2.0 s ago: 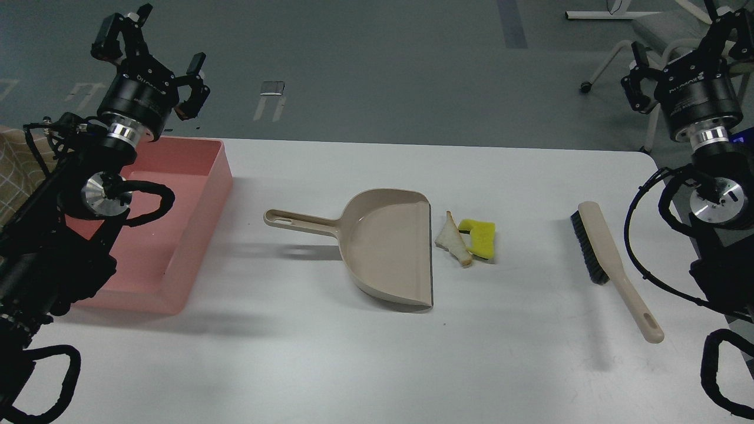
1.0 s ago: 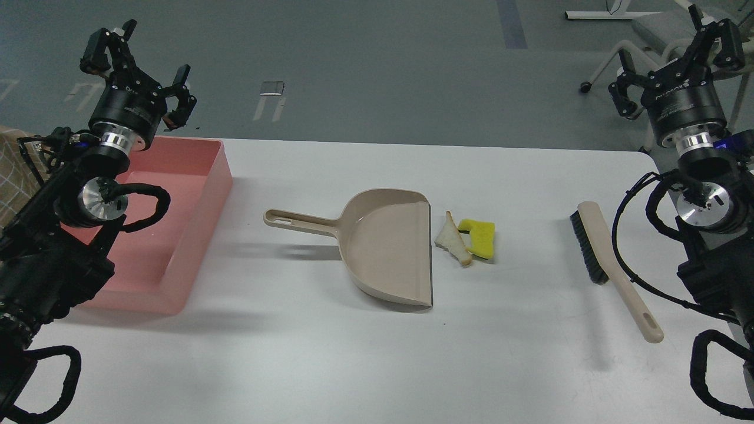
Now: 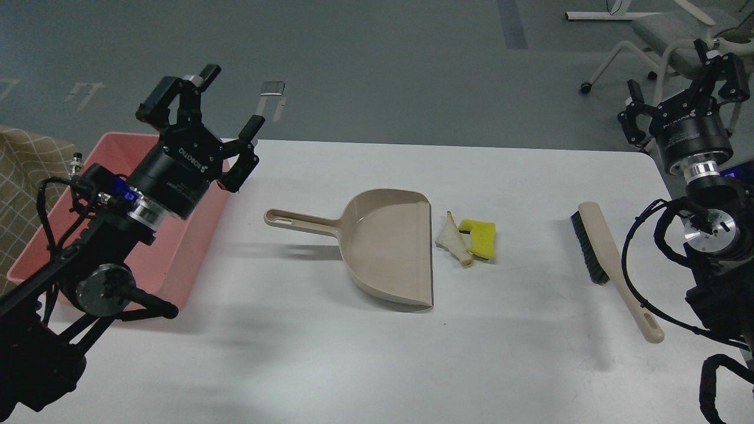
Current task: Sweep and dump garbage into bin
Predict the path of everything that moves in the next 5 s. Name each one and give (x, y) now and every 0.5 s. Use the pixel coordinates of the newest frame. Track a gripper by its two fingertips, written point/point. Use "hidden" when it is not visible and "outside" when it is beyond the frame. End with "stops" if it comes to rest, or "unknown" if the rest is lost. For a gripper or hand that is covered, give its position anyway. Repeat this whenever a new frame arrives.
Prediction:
beige dustpan: (375, 243) (375, 243) (375, 243) (375, 243) (375, 243) (376, 239) (375, 225) stops
robot's left gripper: (224, 81)/(262, 127) (277, 198)/(283, 234) (285, 214)/(286, 242) (292, 206)/(291, 235) (295, 206)/(295, 220) (301, 220)/(301, 220) (300, 207)/(300, 207) stops
robot's right gripper: (703, 43)/(638, 80) (713, 43)/(647, 78) (740, 27)/(670, 65) (742, 32)/(671, 70) (740, 34)/(670, 72) (742, 34)/(671, 72) (725, 43)/(669, 89) (686, 91)/(699, 122) (623, 223)/(661, 234) (618, 266)/(660, 273) (602, 294)/(633, 298)

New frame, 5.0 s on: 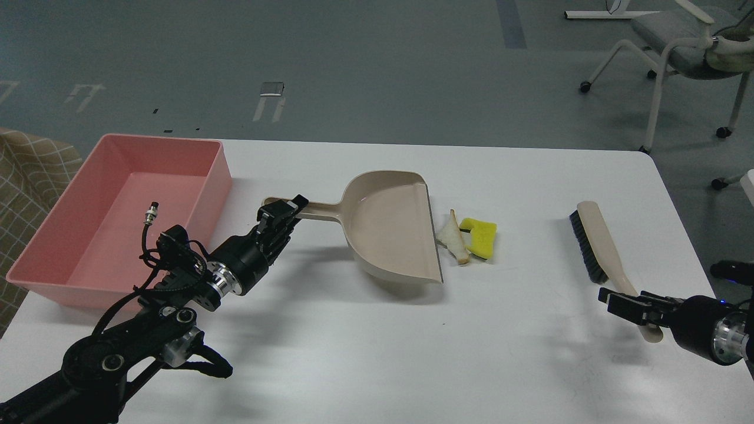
beige dustpan: (378, 224) (373, 224) (375, 225) (373, 229) (371, 235) (374, 234) (375, 231) (368, 233) (361, 230) stops
beige hand brush: (609, 263) (609, 263) (600, 265) (577, 262) (529, 255) (448, 247) (426, 204) (489, 209) (513, 234) (500, 240) (452, 225)
yellow and green sponge piece: (481, 237) (481, 237) (481, 237) (479, 236) (473, 236) (444, 233) (439, 244) (431, 235) (429, 234) (422, 233) (405, 230)
triangular bread piece: (454, 239) (454, 239) (454, 239) (452, 239) (449, 239) (449, 235) (450, 235) (450, 233) (450, 233) (446, 232) (433, 229)
robot's left gripper: (303, 205)/(303, 205) (300, 205)/(300, 205) (301, 205)/(301, 205) (294, 209)/(294, 209) (297, 216)/(297, 216) (299, 214)/(299, 214) (302, 210)/(302, 210) (295, 213)/(295, 213) (294, 212)/(294, 212) (284, 209)/(284, 209) (292, 218)/(292, 218)
robot's right gripper: (602, 295)/(633, 299) (607, 297)/(618, 298) (612, 303)/(612, 303) (592, 297)/(592, 297) (549, 293)/(549, 293) (466, 279)/(466, 279) (432, 240)/(432, 240) (507, 245)/(507, 245) (529, 273)/(529, 273) (525, 282)/(525, 282) (474, 272)/(474, 272)

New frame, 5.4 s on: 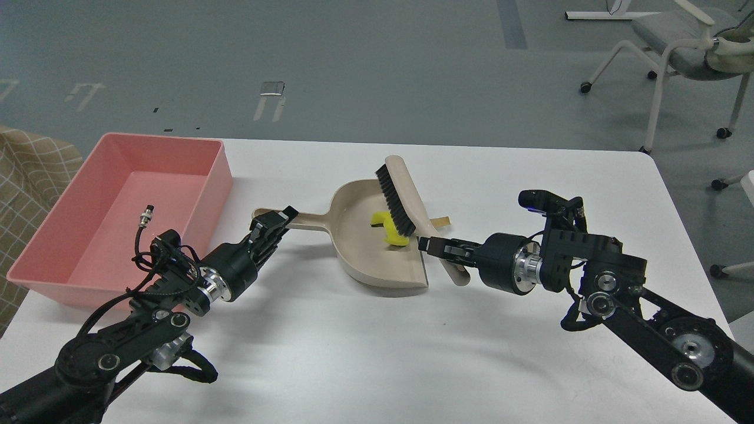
beige dustpan: (365, 231) (365, 231) (365, 231) (365, 231) (383, 224) (392, 175) (313, 128) (173, 102) (87, 118) (74, 143) (87, 136)
beige hand brush: (415, 213) (468, 200) (454, 243) (415, 246) (464, 210) (555, 206) (596, 210) (612, 211) (617, 196) (620, 184) (616, 181)
yellow and green sponge piece: (392, 227) (391, 221) (390, 220) (362, 224) (381, 215) (392, 166) (313, 127) (173, 113) (88, 133) (80, 155) (164, 178)
triangular bread piece: (424, 226) (413, 242) (411, 244) (381, 254) (393, 251) (403, 206) (333, 161) (205, 133) (119, 155) (98, 190) (155, 215)
robot's left gripper: (293, 217)/(293, 217) (294, 215)/(294, 215) (293, 215)/(293, 215) (293, 216)/(293, 216) (308, 210)/(308, 210) (314, 179)/(314, 179) (247, 131)/(247, 131) (87, 128)/(87, 128) outside outside outside
robot's right gripper: (424, 246)/(424, 246) (479, 227)/(479, 227) (472, 285)/(472, 285) (414, 278)/(414, 278) (475, 246)/(475, 246) (560, 233)/(560, 233) (608, 252)/(608, 252) (618, 246)/(618, 246) (620, 231)/(620, 231) (625, 214)/(625, 214) (620, 215)/(620, 215)

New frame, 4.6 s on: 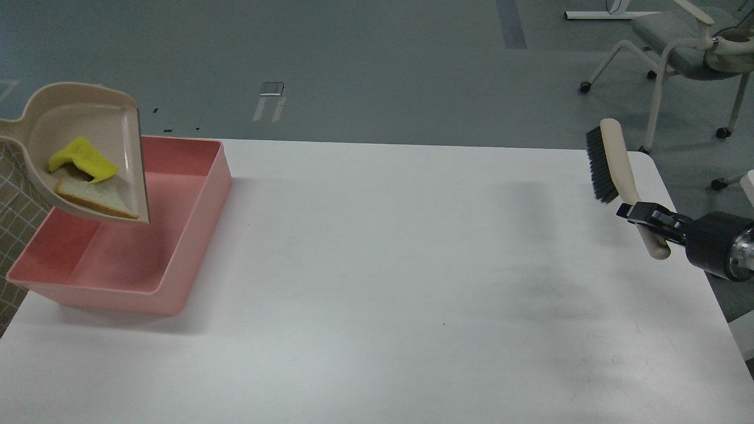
beige dustpan: (75, 148) (91, 132) (84, 85) (197, 122) (305, 168) (349, 198) (387, 226) (418, 251) stops
beige hand brush: (621, 181) (615, 181) (616, 185) (651, 183) (632, 184) (626, 207) (620, 232) (610, 253) (578, 262) (570, 264) (570, 264)
yellow and green sponge piece: (82, 159) (188, 184) (174, 201) stops
triangular bread piece: (97, 198) (172, 220) (148, 250) stops
robot's left gripper: outside outside outside (89, 90)/(89, 90) (240, 161)/(240, 161) (322, 206)/(322, 206) (340, 218)/(340, 218) (346, 219)/(342, 238) (333, 207)/(328, 236) (313, 200)/(306, 229) (295, 183)/(289, 212)
robot's right gripper: (624, 213)/(624, 213) (618, 214)/(618, 214) (618, 217)/(618, 217) (658, 215)/(658, 215) (634, 220)/(634, 220) (657, 261)/(657, 261) (651, 279)/(651, 279) (618, 285)/(618, 285) (589, 295)/(589, 295) (571, 294)/(586, 299) (566, 281)/(601, 292)

